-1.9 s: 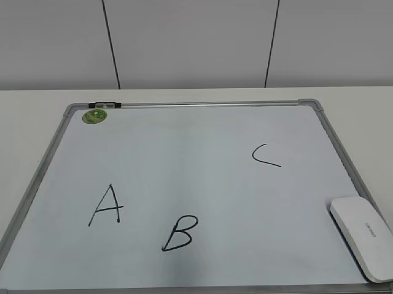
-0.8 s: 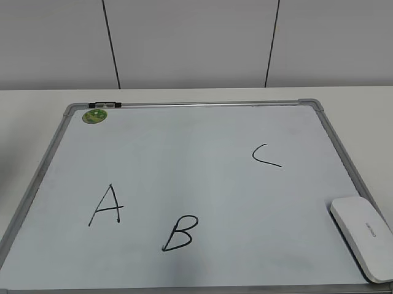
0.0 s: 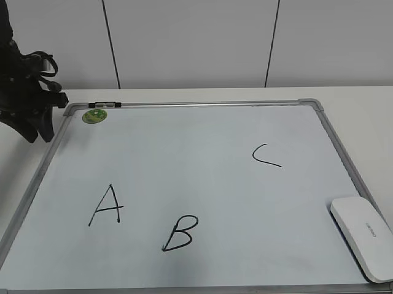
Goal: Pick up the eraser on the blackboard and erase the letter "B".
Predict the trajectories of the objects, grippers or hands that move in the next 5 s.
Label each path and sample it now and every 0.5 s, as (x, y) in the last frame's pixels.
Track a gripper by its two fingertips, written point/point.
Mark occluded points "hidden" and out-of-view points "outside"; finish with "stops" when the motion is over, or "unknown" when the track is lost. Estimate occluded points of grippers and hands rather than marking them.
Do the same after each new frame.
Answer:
robot's left gripper: (57, 128)/(70, 128) (56, 129)/(69, 129) (56, 142)/(68, 142) (53, 141)/(66, 142) (60, 152)/(73, 152) (62, 152)/(72, 152) (66, 152)/(67, 152) stops

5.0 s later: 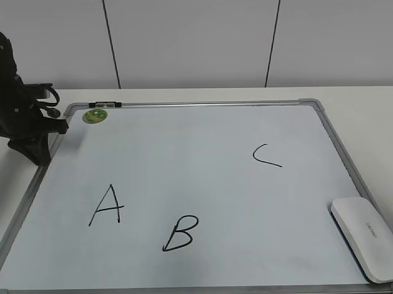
white eraser: (365, 238) (365, 238) (365, 238) (365, 238) (365, 238) (323, 225) (281, 213) (240, 205) (213, 211) (205, 213) (202, 215)
robot's right gripper: outside (372, 220)/outside (354, 232)/outside (346, 243)/(384, 235) (347, 242)/(377, 236) (335, 236)/(366, 235) (273, 205)/(300, 197) (218, 207)/(243, 193) (187, 216)/(211, 199) (182, 221)/(206, 205) (179, 224)/(203, 207)

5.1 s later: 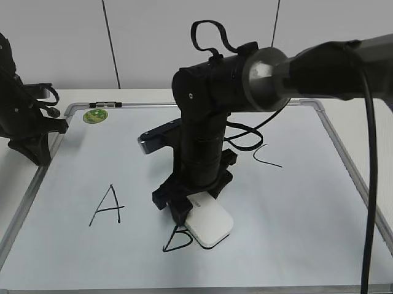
white eraser: (201, 216) (192, 224) (192, 225) (192, 225) (188, 230) (183, 237) (169, 253) (168, 260) (185, 243) (208, 218) (250, 188)
robot's right gripper: (177, 226)/(201, 209) (166, 236)/(191, 216) (166, 237)/(191, 216) (167, 238)/(191, 217) (162, 239)/(187, 219) (160, 243)/(185, 223) (146, 261)/(172, 239) (137, 278)/(163, 251) (160, 258)/(184, 231) (188, 225)/(210, 202) (227, 195)/(250, 177)

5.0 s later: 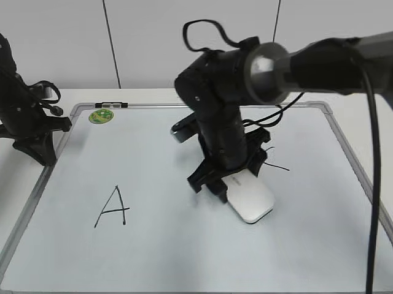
white eraser: (244, 192) (316, 146) (343, 142) (344, 154) (342, 165) stops
robot's left gripper: (72, 153)/(73, 153) (72, 153)/(73, 153) (72, 153)/(73, 153) (72, 153)/(73, 153) (72, 153)/(73, 153) (72, 153)/(73, 153) (72, 153)/(73, 153) (69, 149)/(77, 148) (37, 109)/(64, 107) outside/(11, 72) outside
robot's right gripper: (222, 199)/(245, 180) (294, 147)/(323, 139) (327, 142)/(357, 139) (327, 155)/(355, 153) (325, 167)/(353, 165) (325, 167)/(353, 165) (323, 169)/(354, 167) (322, 164)/(359, 162) (333, 132)/(366, 132) (358, 105)/outside (382, 160)/outside

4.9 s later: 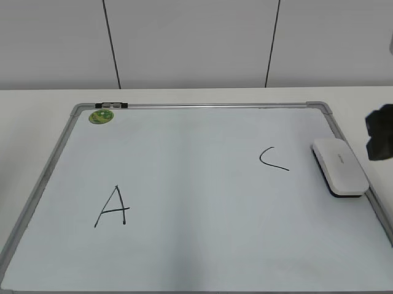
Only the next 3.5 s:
robot's right gripper: (372, 149)/outside outside outside stops

